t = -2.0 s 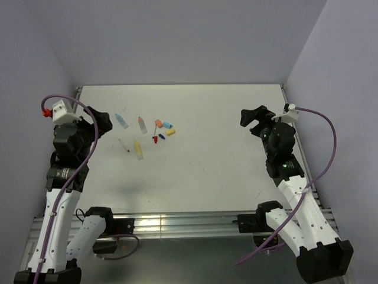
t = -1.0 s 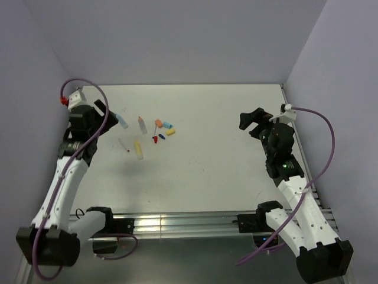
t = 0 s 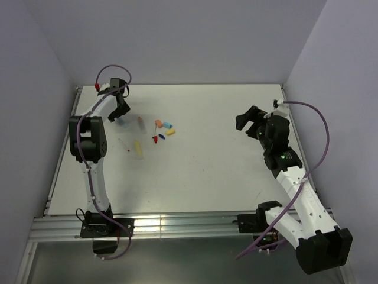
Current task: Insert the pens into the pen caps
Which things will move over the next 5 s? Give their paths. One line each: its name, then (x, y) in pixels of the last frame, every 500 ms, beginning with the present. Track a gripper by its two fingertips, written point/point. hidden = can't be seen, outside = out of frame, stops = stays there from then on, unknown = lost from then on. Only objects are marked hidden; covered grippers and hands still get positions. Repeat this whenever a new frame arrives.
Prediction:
light blue highlighter pen: (122, 121) (122, 121) (122, 121) (134, 119) (158, 121) (173, 122) hidden hidden hidden (200, 119) (208, 120)
robot's left gripper: (113, 121)/(123, 115) (116, 123)/(122, 119) (118, 122)/(120, 121) (132, 110)/(135, 109) (161, 115)/(164, 113) (172, 116)/(175, 114) (177, 115)/(180, 114) (180, 116)/(183, 115) (172, 108)/(185, 102) (153, 101)/(163, 97) (160, 119)/(167, 115)
robot's right gripper: (238, 117)/(254, 124) (237, 117)/(254, 123) (233, 119)/(248, 124) (202, 125)/(212, 124) (179, 124)/(187, 123) (172, 122)/(179, 122) (174, 123)/(179, 123) (177, 124)/(178, 124) (182, 125)/(184, 125) (200, 129)/(201, 129) (206, 129)/(207, 129)

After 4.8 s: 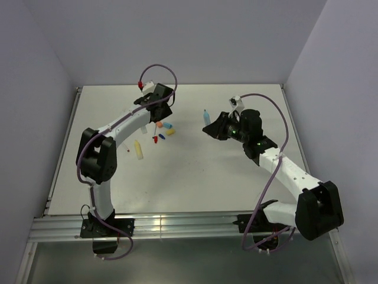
light blue highlighter pen: (207, 120) (210, 120) (212, 120) (212, 120) (211, 120) (206, 123) (199, 128) (193, 133) (195, 131) stops
light blue pen cap: (168, 125) (168, 125) (168, 125) (168, 125) (169, 125) (170, 120) (173, 115) (181, 112) (190, 117) (193, 121) (195, 125)
robot's left gripper: (159, 117)/(166, 113) (164, 121)/(169, 116) (164, 123)/(169, 118) (163, 128)/(168, 123) (166, 125)/(167, 124) (167, 124)/(169, 123) (171, 110)/(172, 108) (181, 112)/(183, 111) (189, 115)/(191, 113) (192, 118)/(194, 117) (192, 120)/(195, 119)
robot's right gripper: (204, 129)/(206, 129) (208, 128)/(210, 128) (208, 129)/(210, 129) (208, 129)/(210, 129) (208, 130)/(210, 130) (208, 132)/(209, 132) (197, 138)/(199, 137) (191, 143)/(194, 142) (194, 140)/(196, 139) stops

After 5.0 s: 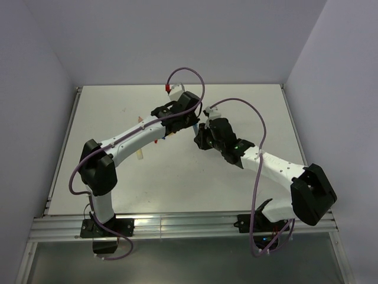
light blue highlighter pen: (197, 131) (198, 131) hidden hidden hidden hidden hidden (207, 82) (203, 99) (199, 114) (196, 115)
light blue pen cap: (196, 125) hidden hidden hidden hidden hidden hidden (207, 69) (201, 87) (196, 102) (193, 103)
robot's left gripper: (193, 120)/(195, 119) (193, 118)/(195, 117) (192, 111)/(195, 110) (191, 114)/(194, 113) (193, 115)/(196, 114) (194, 116)/(196, 114) (195, 114)/(197, 113) (191, 105)/(211, 100) (163, 82)/(183, 81) (176, 82)/(192, 91) (184, 87)/(195, 102)
robot's right gripper: (196, 139)/(198, 138) (195, 136)/(197, 136) (193, 129)/(195, 128) (193, 131)/(195, 129) (195, 131)/(197, 130) (196, 131)/(199, 130) (197, 130)/(200, 129) (199, 92)/(202, 91) (198, 109)/(200, 107) (192, 126)/(193, 124) (190, 127)/(190, 125)

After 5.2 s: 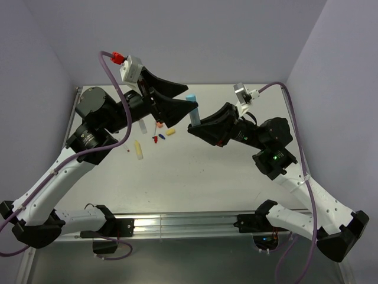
light blue highlighter pen: (194, 114) (194, 115) (193, 115) (193, 115) (196, 114) (196, 112) (194, 110) (201, 108) (196, 123) (198, 126) (198, 126)
light blue pen cap: (192, 102) (191, 102) (190, 102) (190, 102) (192, 100) (193, 99) (193, 99) (201, 100) (197, 117) (200, 118) (200, 119)
robot's left gripper: (187, 87)/(196, 101) (194, 89)/(200, 100) (197, 96)/(199, 101) (198, 97)/(199, 101) (198, 97)/(199, 100) (201, 89)/(203, 92) (201, 93)/(204, 94) (202, 95)/(205, 95) (197, 116)/(200, 116) (194, 115)/(202, 114) (187, 94)/(196, 93)
robot's right gripper: (188, 128)/(189, 125) (188, 128)/(188, 126) (187, 127)/(188, 125) (187, 127)/(187, 124) (192, 124)/(192, 123) (191, 119)/(191, 118) (199, 113)/(206, 108) (217, 116)/(230, 115) (218, 118)/(232, 117) stops

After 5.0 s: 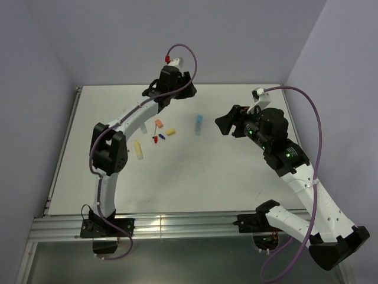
yellow highlighter pen: (138, 150) (138, 150) (138, 150) (138, 150) (140, 150) (149, 146) (166, 139) (173, 139) (175, 140) (177, 140) (180, 137)
robot's left gripper: (186, 92)/(195, 91) (154, 111)/(162, 108) (134, 137)/(142, 134) (133, 146)/(140, 143) (137, 145)/(140, 144) (140, 143)/(144, 141) (164, 133)/(167, 132) (169, 132)/(173, 131) (172, 133)/(176, 131) (174, 132)/(178, 131) (168, 123)/(176, 119)
robot's right gripper: (216, 119)/(230, 119) (215, 121)/(229, 121) (213, 124)/(226, 123) (213, 125)/(226, 124) (213, 125)/(225, 124) (197, 135)/(206, 133) (176, 139)/(184, 137) (173, 139)/(180, 138) (171, 142)/(177, 142) (172, 142)/(173, 142) (176, 142)/(177, 142)

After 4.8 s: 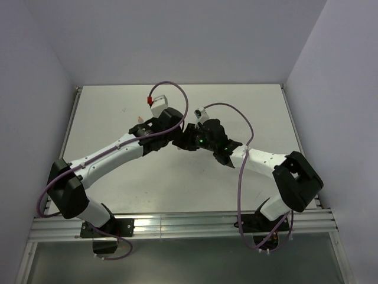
yellow highlighter pen: (178, 140) (185, 133) (209, 124) (221, 124) (222, 127) (221, 128) (219, 130) (215, 134) (209, 135) (188, 128) (186, 127)
yellow pen cap: hidden (171, 132) (171, 132) hidden hidden hidden hidden hidden (169, 123) (175, 108) (179, 109)
robot's left gripper: (172, 131)/(179, 128) (158, 118)/(166, 113) (165, 129)/(170, 122) (173, 134)/(176, 126) (171, 137)/(173, 129) (169, 135)/(170, 128) (168, 133)/(170, 129) (169, 132)/(172, 129) (166, 125)/(169, 123) (174, 106)/(178, 104) (177, 106)/(181, 105)
robot's right gripper: (173, 142)/(175, 142) (180, 142)/(182, 142) (199, 134)/(201, 134) (216, 132)/(217, 131) (215, 135)/(217, 135) (215, 136)/(216, 136) (214, 137)/(216, 137) (212, 140)/(213, 140) (204, 144)/(206, 144) (183, 136)/(185, 135) (181, 134)/(183, 134)

